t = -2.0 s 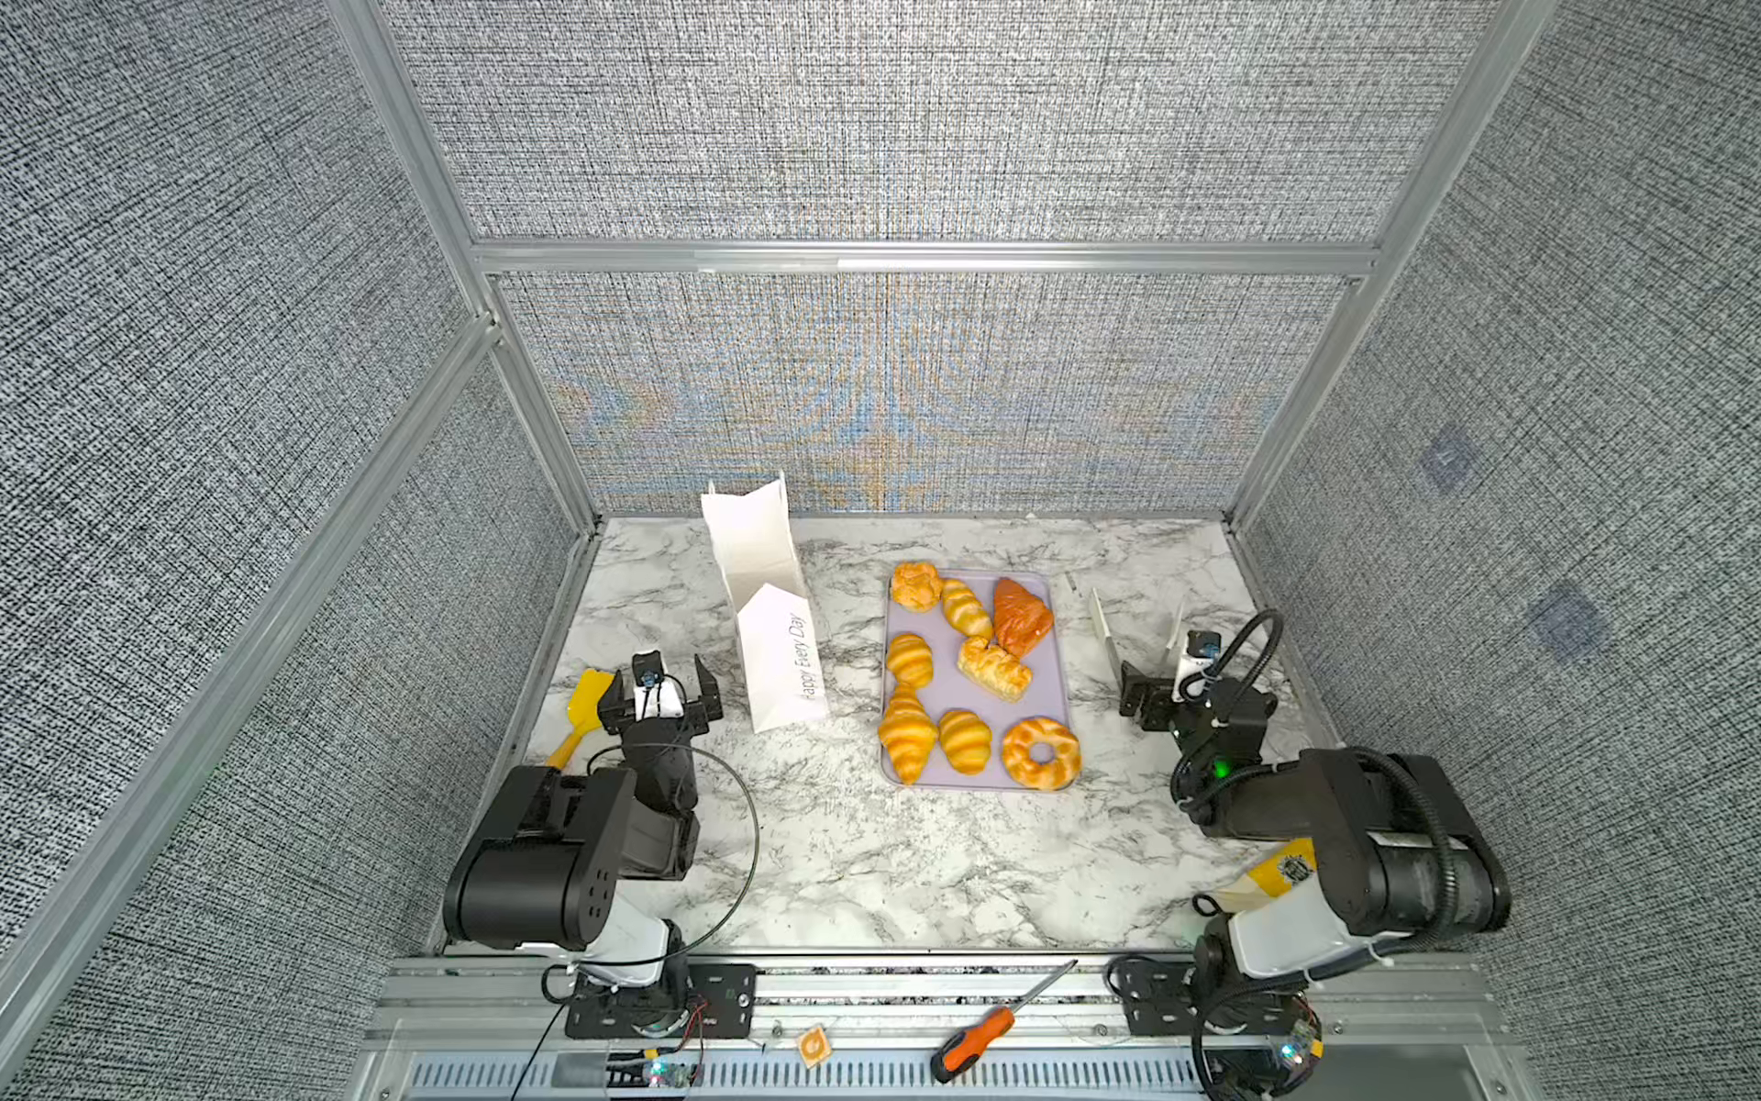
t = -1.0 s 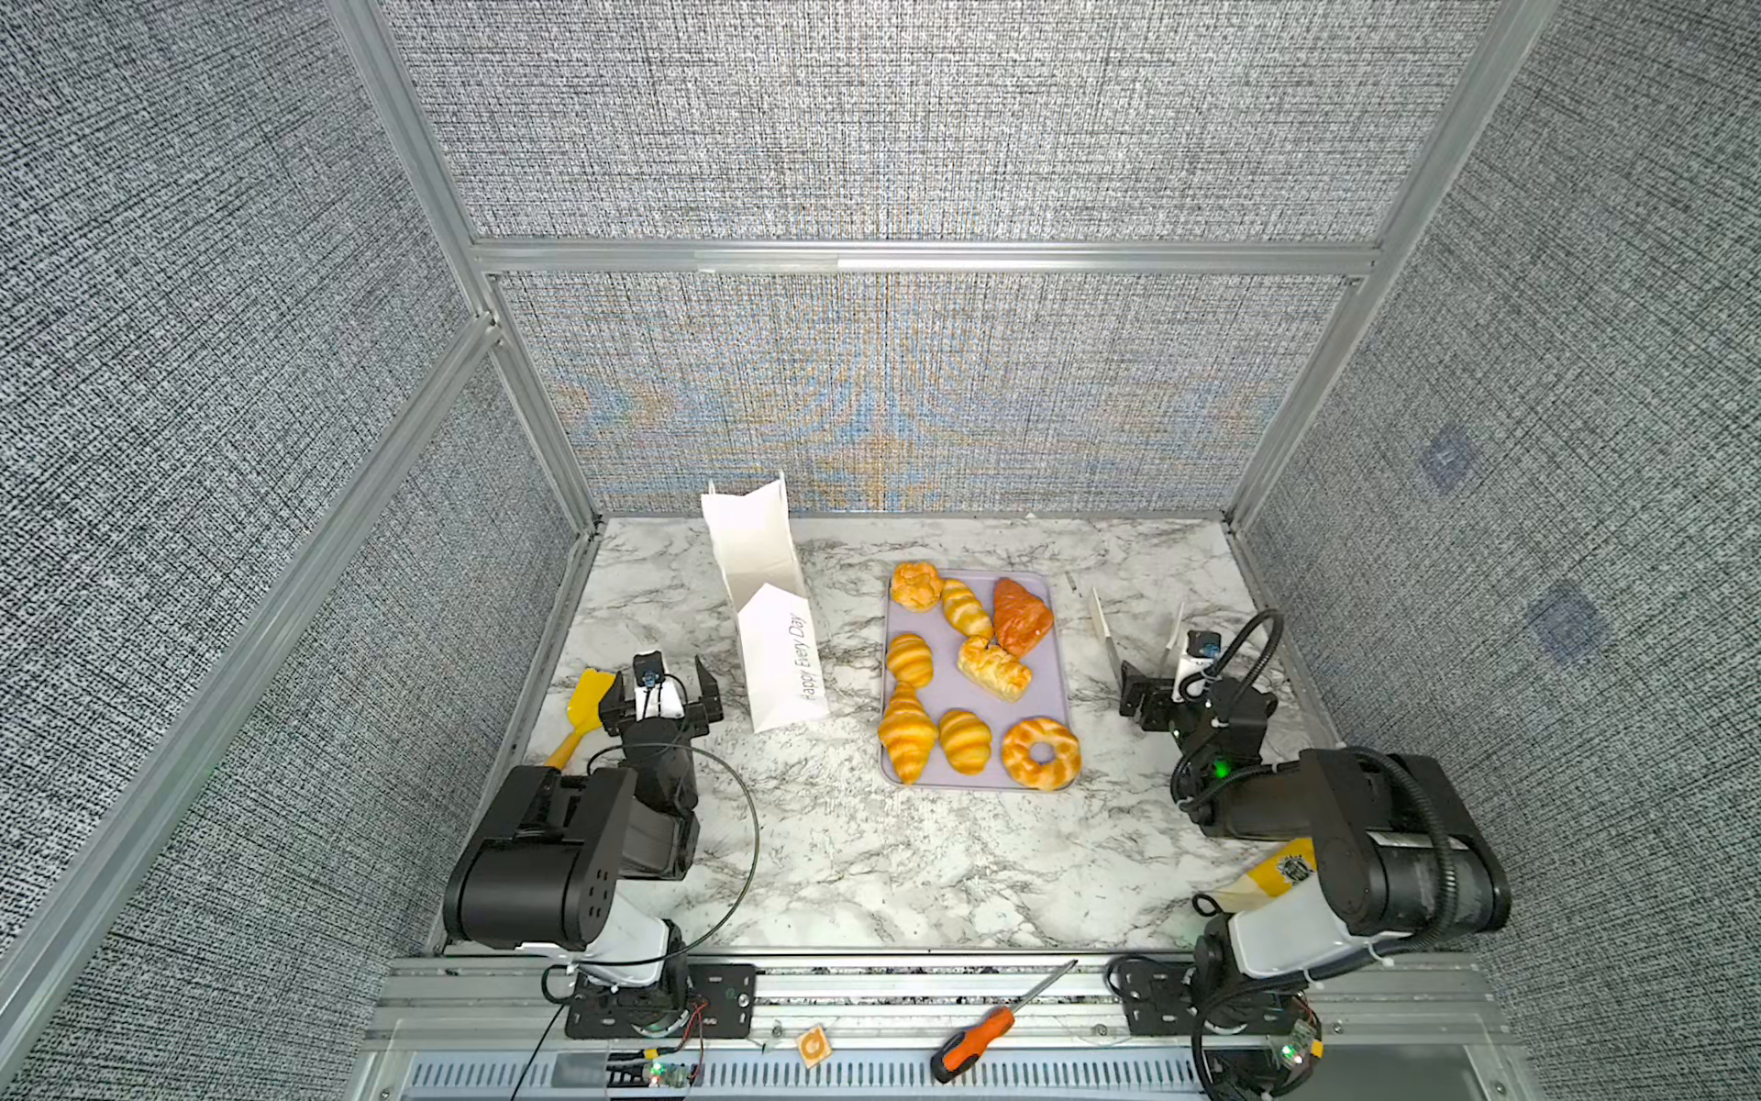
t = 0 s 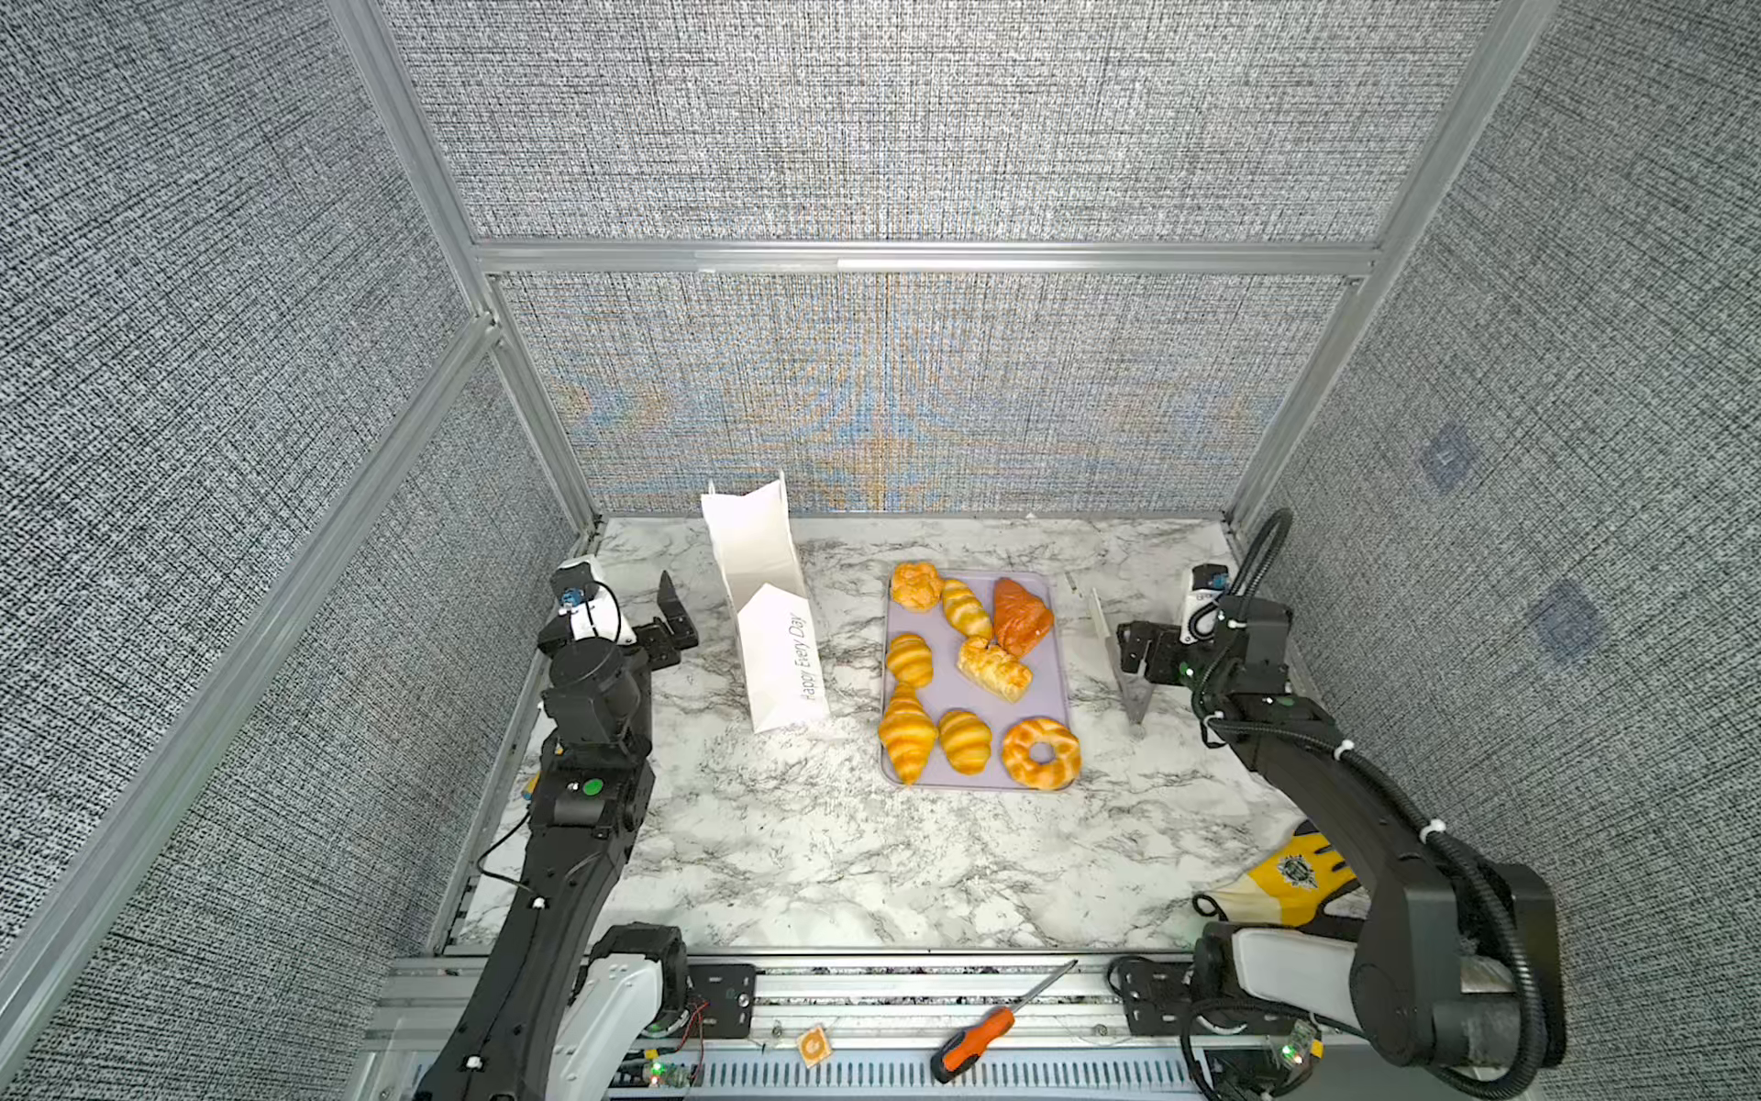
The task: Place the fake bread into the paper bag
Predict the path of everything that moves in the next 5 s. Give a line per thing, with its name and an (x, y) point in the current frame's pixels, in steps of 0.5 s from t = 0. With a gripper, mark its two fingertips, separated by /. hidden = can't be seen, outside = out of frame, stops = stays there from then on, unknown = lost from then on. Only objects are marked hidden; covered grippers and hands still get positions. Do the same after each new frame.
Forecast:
left gripper: (572, 586)/(666, 570) (627, 567)/(704, 548) (694, 549)/(739, 545) (709, 545)/(744, 545) (712, 545)/(742, 545) (715, 545)/(741, 545) (721, 539)/(743, 535) (729, 531)/(747, 522) (725, 529)/(745, 520) (715, 530)/(741, 525) (704, 531)/(736, 530)
right gripper: (1120, 625)/(1178, 628) (1120, 625)/(1172, 625) (1113, 620)/(1163, 620) (1112, 621)/(1160, 621) (1112, 623)/(1158, 623) (1112, 624)/(1156, 624) (1109, 628)/(1153, 627) (1105, 632)/(1149, 629) (1113, 641)/(1156, 640) (1130, 654)/(1171, 655) (1147, 666)/(1186, 671)

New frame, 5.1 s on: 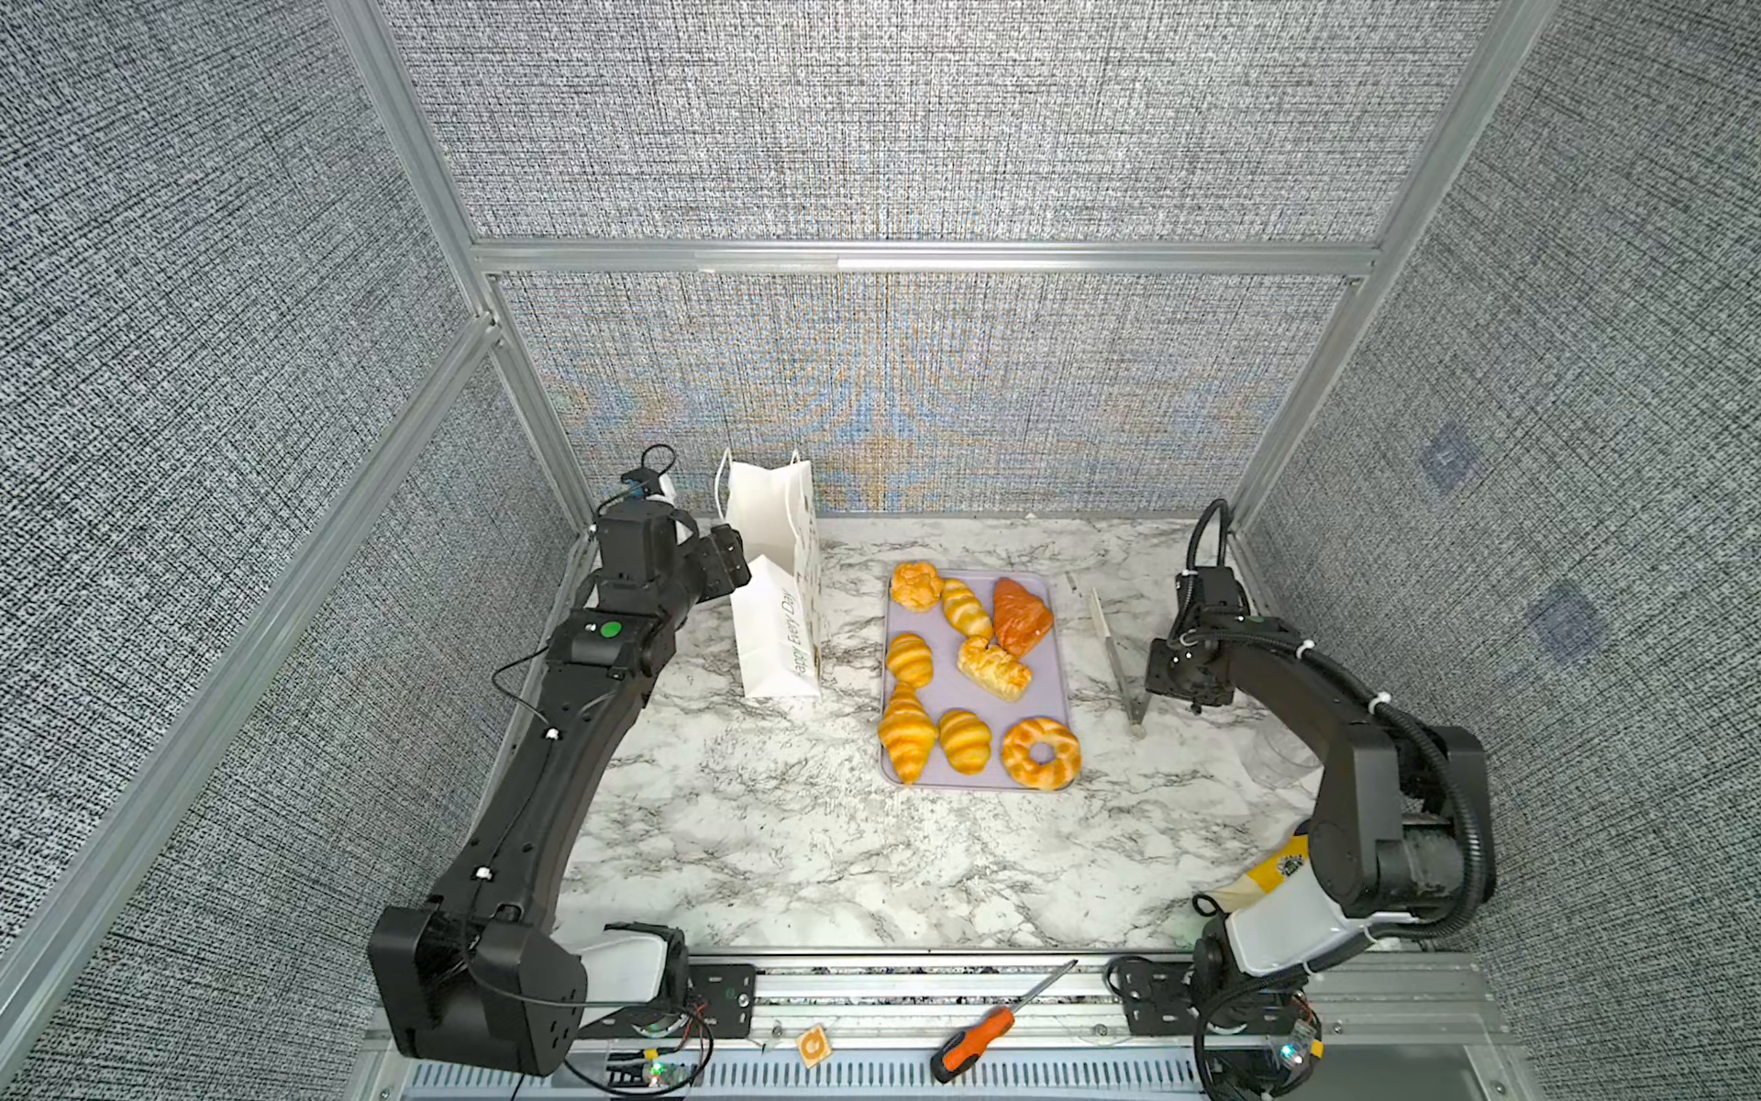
white-tipped metal tongs: (1109, 644) (1109, 644) (1109, 644) (1125, 636) (1130, 577) (1087, 520) (1053, 486) (1042, 480) (1021, 476) stops
left gripper: (702, 531)/(735, 531) (704, 545)/(757, 539) (688, 545)/(754, 534) (688, 542)/(760, 528) (778, 523)/(840, 514) (898, 501)/(943, 508) (955, 455)/(1000, 497) (987, 451)/(1017, 484) (1004, 459)/(1027, 484) (1014, 468)/(1029, 480) (1021, 467)/(1026, 472)
right gripper: (1150, 669)/(1189, 674) (1142, 663)/(1180, 669) (1134, 666)/(1172, 672) (1139, 661)/(1169, 663) (1142, 609)/(1163, 608) (1103, 559)/(1118, 553) (1069, 525)/(1077, 517) (1057, 522)/(1064, 514) (1037, 520)/(1043, 511) (1025, 517)/(1031, 509) (1020, 515)/(1026, 506)

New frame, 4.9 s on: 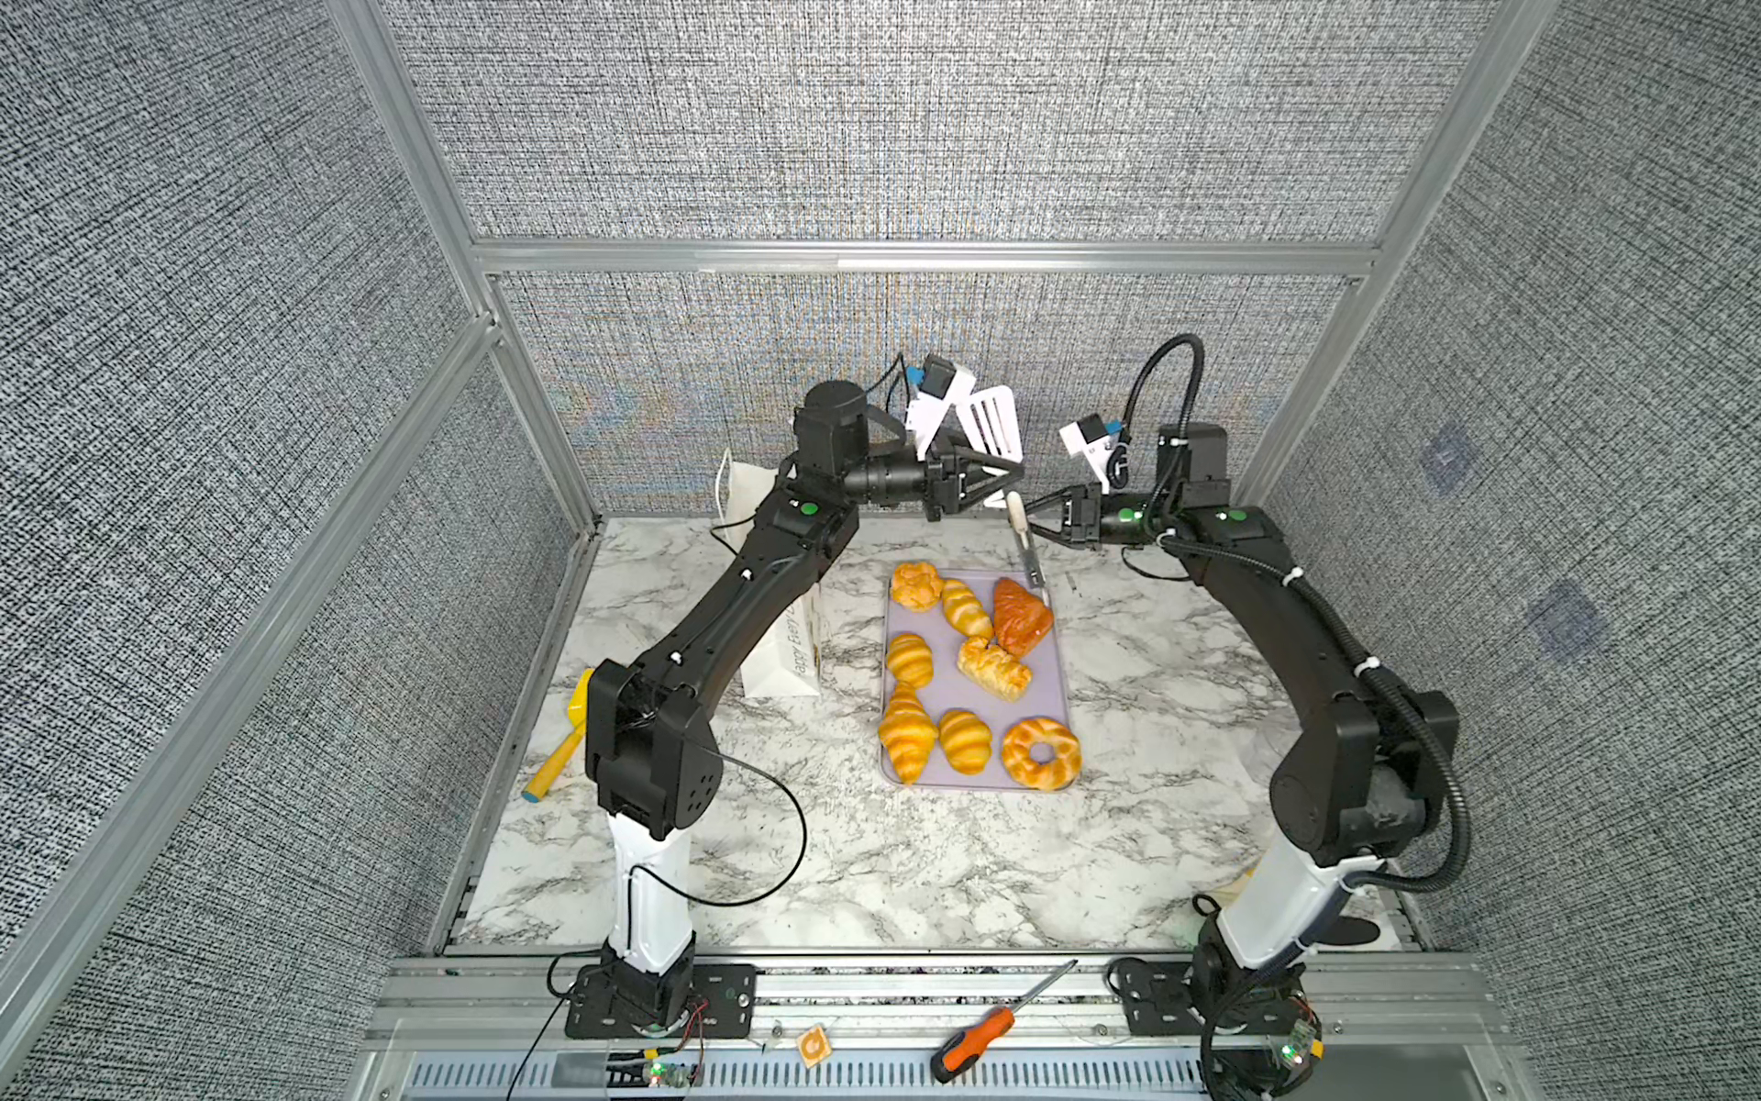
white-tipped metal tongs: (1010, 476) (1010, 472) (1014, 473) (1013, 471) (1029, 473) (1037, 479) (1040, 479) (1040, 482) (1046, 484) (1065, 484) (1092, 534)
left gripper: (1021, 468)/(1026, 473) (1021, 461)/(1024, 467) (1025, 460)/(1028, 465) (1024, 457)/(1026, 462) (1040, 460)/(1043, 465) (1048, 462)/(1051, 468) (1048, 462)/(1051, 468) (1048, 465)/(1054, 471) (1043, 465)/(1051, 476) (1001, 435)/(1024, 462) (944, 440)/(985, 462)
right gripper: (1021, 515)/(1026, 506) (1019, 515)/(1024, 504) (1027, 515)/(1035, 504) (1043, 517)/(1054, 506) (1018, 520)/(1040, 504) (1007, 509)/(1029, 493) (1004, 509)/(1026, 493) (1001, 512)/(1024, 498) (1015, 512)/(1026, 504) (1040, 512)/(1048, 504) (1062, 562)/(1076, 548)

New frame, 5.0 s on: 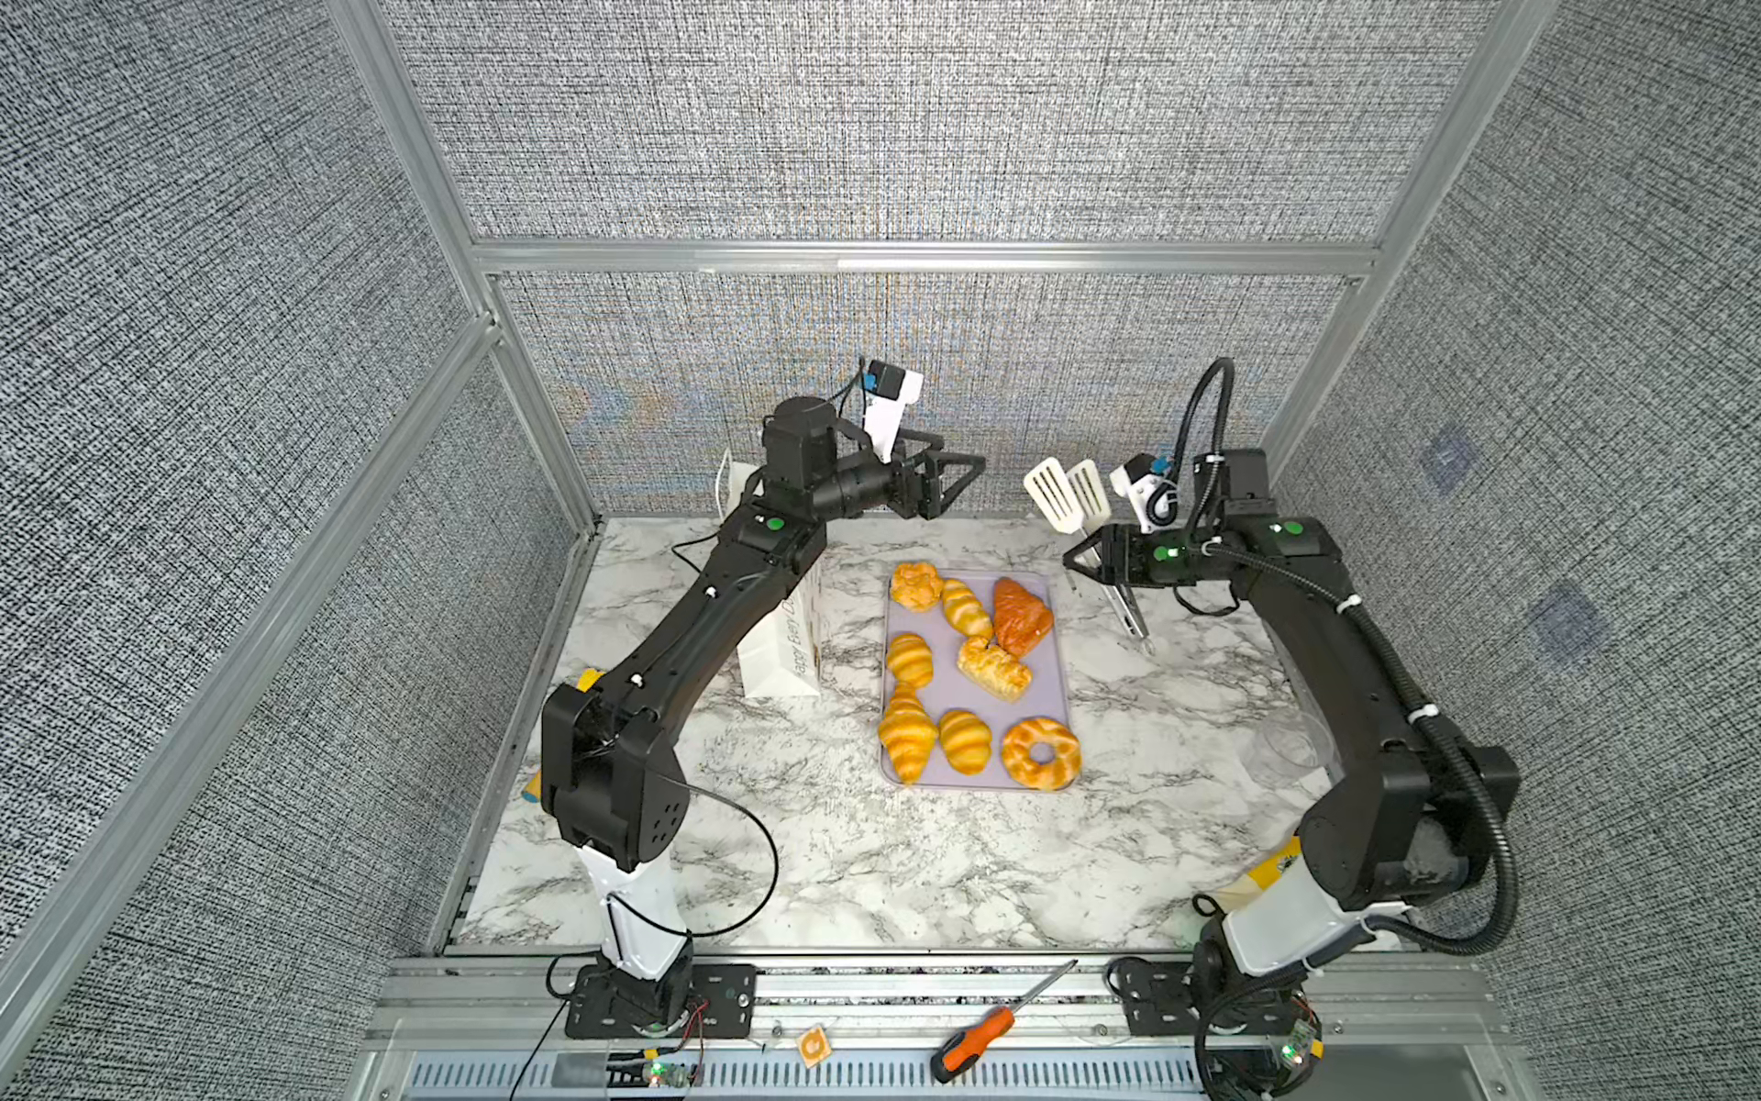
white-tipped metal tongs: (1092, 534) (1095, 578) (1081, 625) (1059, 655) (1054, 671) (1049, 679) stops
left gripper: (944, 440)/(985, 462) (894, 454)/(947, 468) (831, 482)/(894, 484) (743, 495)/(801, 490) (690, 514)/(743, 506) (668, 529)/(718, 521) (665, 537)/(716, 529) (665, 543)/(718, 535) (670, 544)/(724, 537) (677, 544)/(731, 539) (691, 540)/(741, 535)
right gripper: (1062, 562)/(1076, 548) (1073, 603)/(1092, 586) (1065, 644)/(1087, 628) (1051, 674)/(1073, 655) (1042, 687)/(1064, 668) (1036, 694)/(1057, 675) stops

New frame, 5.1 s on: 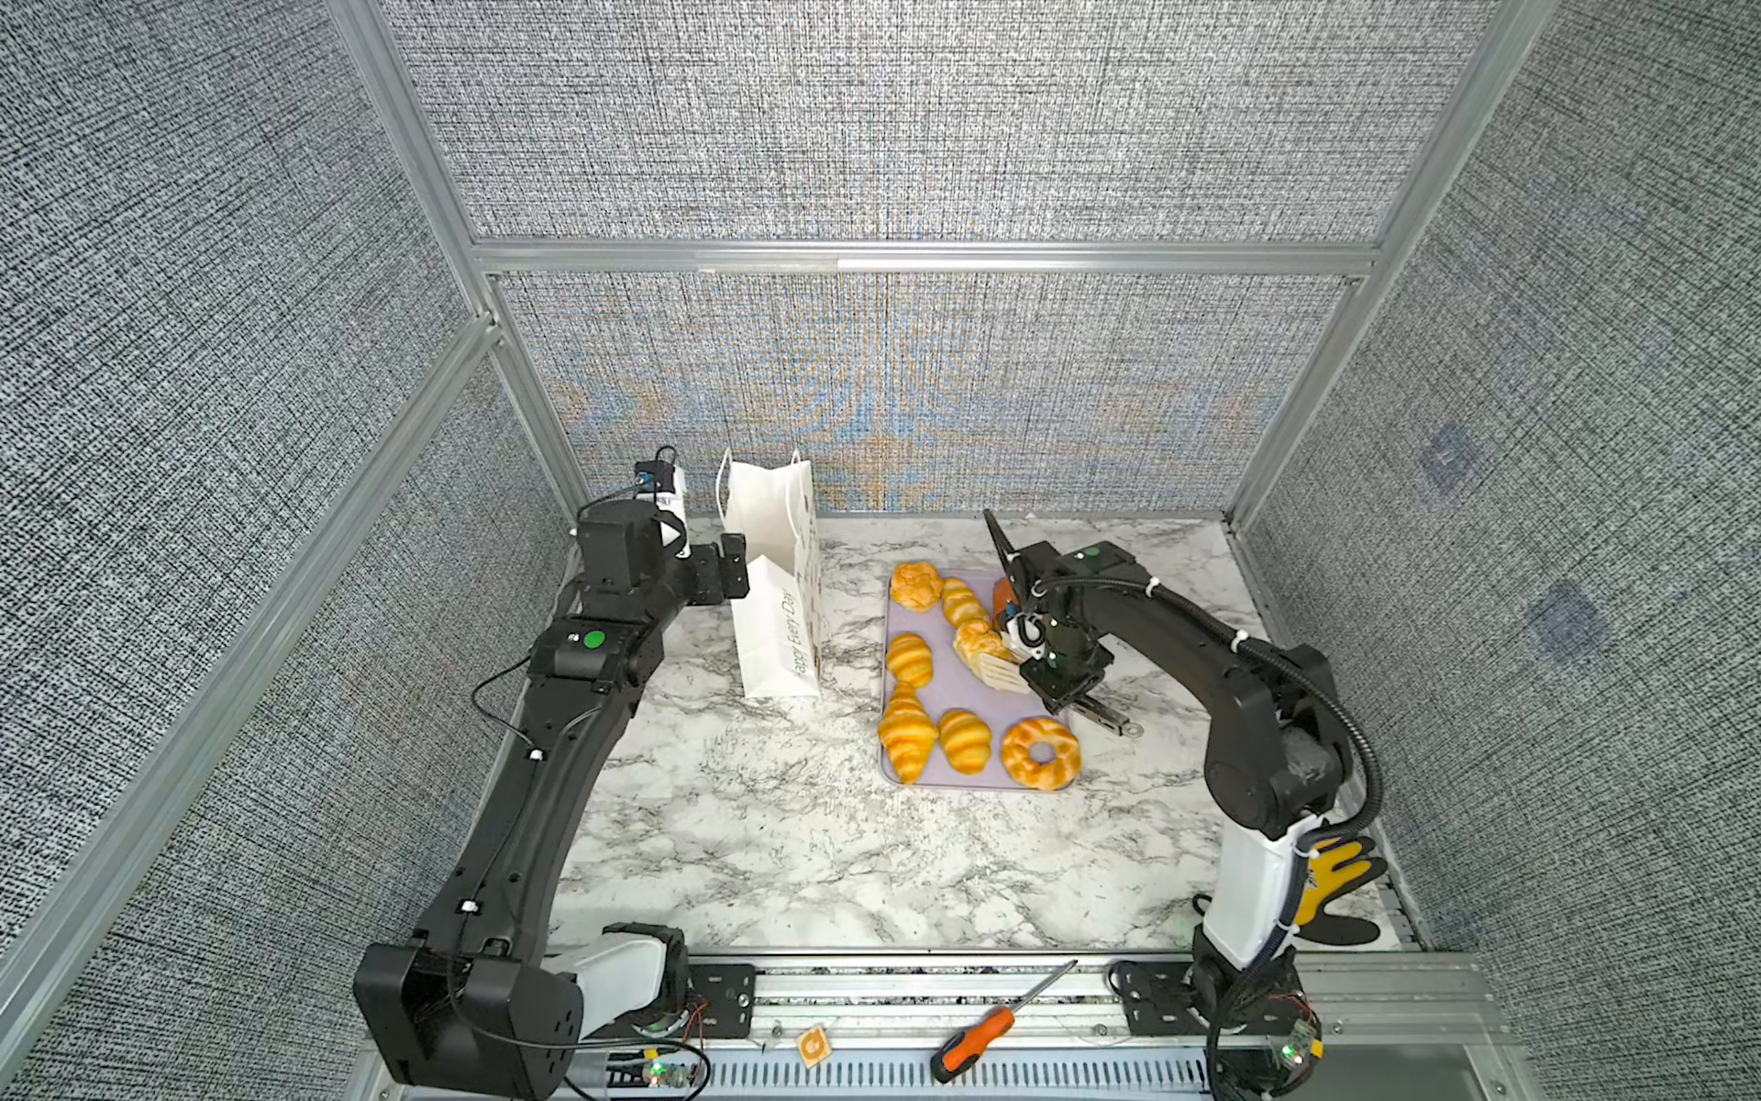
white paper bag: (773, 578) (773, 578) (773, 578) (773, 578) (779, 578) (803, 581) (823, 584) (823, 589) (823, 595) (823, 595) (799, 606)
white-tipped metal tongs: (1043, 683) (1040, 674) (1024, 655) (1024, 655) (1032, 652) stops
rectangular golden pastry: (985, 650) (982, 630) (966, 603) (966, 600) (974, 592) (977, 587) stops
left gripper: (693, 539)/(743, 534) (704, 540)/(748, 534) (718, 531)/(748, 526) (724, 531)/(740, 526) (735, 528)/(746, 523) (744, 528)/(756, 525) (754, 529)/(769, 529) (768, 534)/(790, 548) (777, 524)/(795, 531) (777, 501)/(793, 508) (770, 493)/(784, 495)

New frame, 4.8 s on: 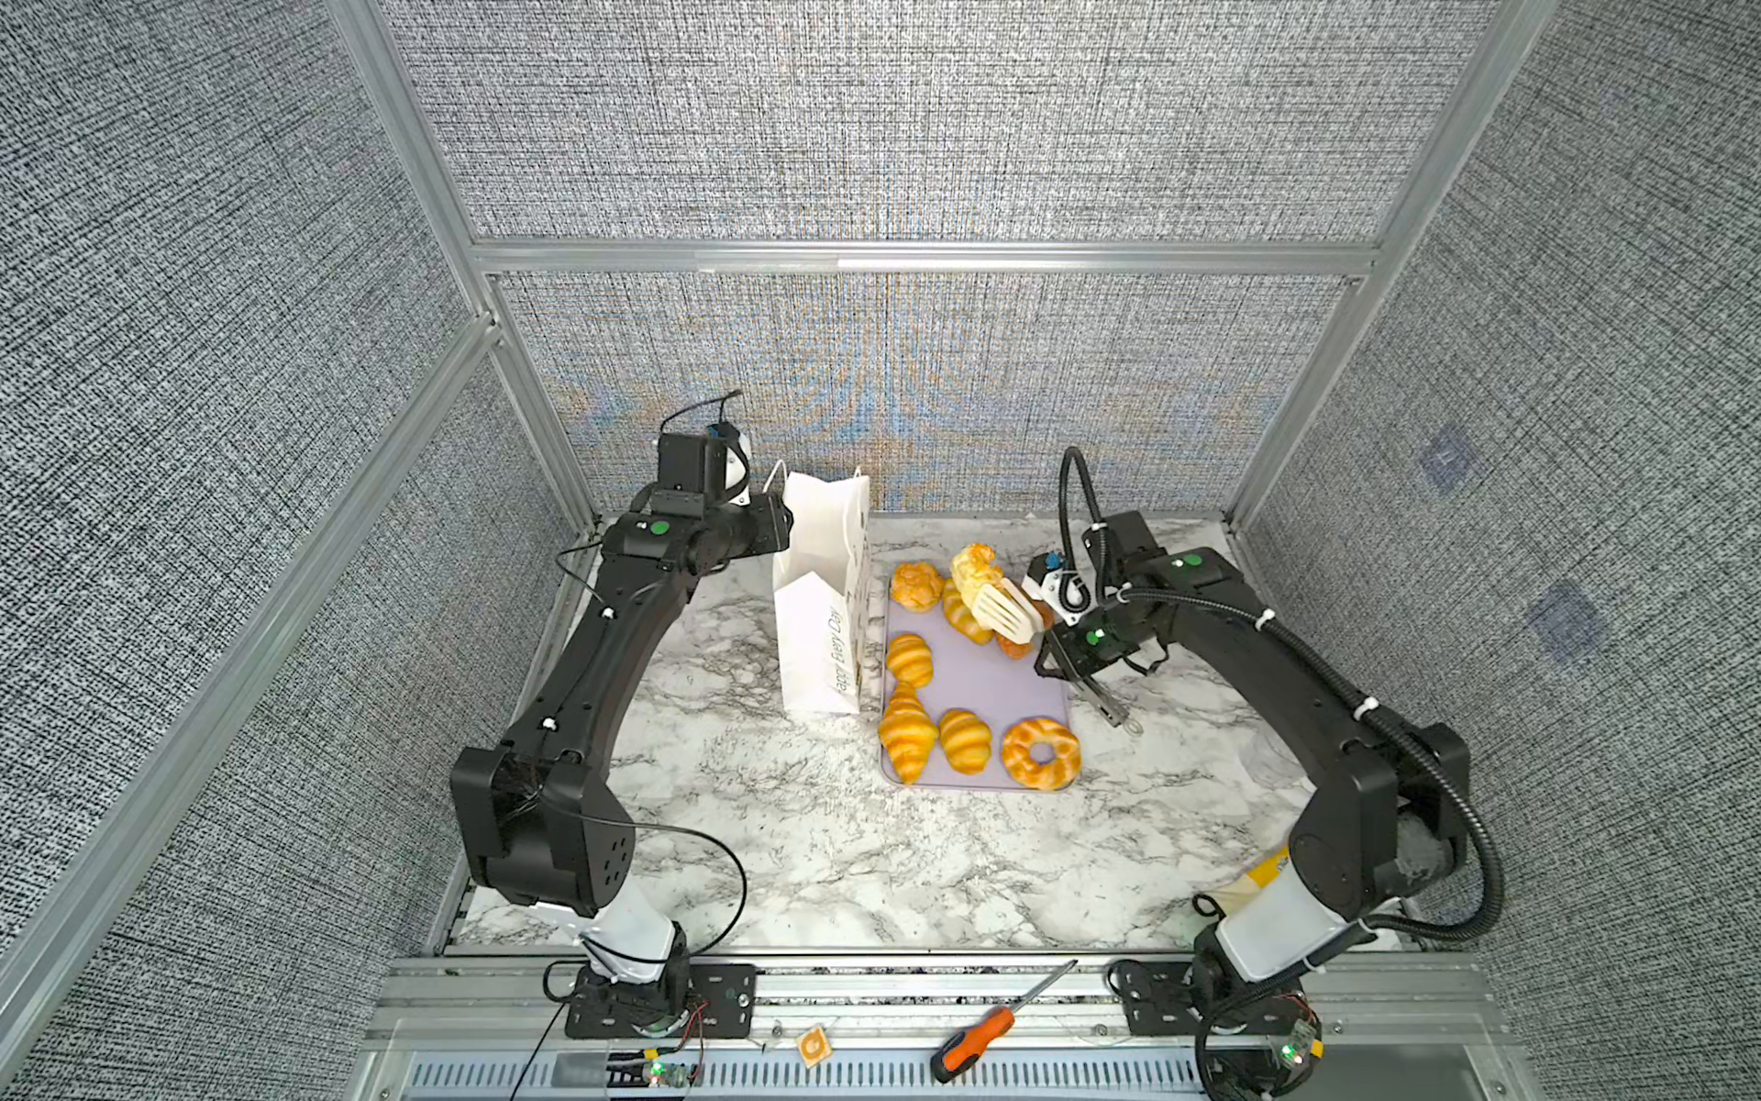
white paper bag: (823, 595) (762, 622) (775, 616) (764, 637) (798, 646) (788, 639) stops
left gripper: (776, 498)/(790, 504) (762, 484)/(776, 482) (749, 515)/(763, 512) (753, 536)/(770, 540) (757, 537)/(773, 542) (754, 555)/(771, 563) (754, 559)/(770, 567) (750, 565)/(767, 573) (745, 571)/(759, 575) stops

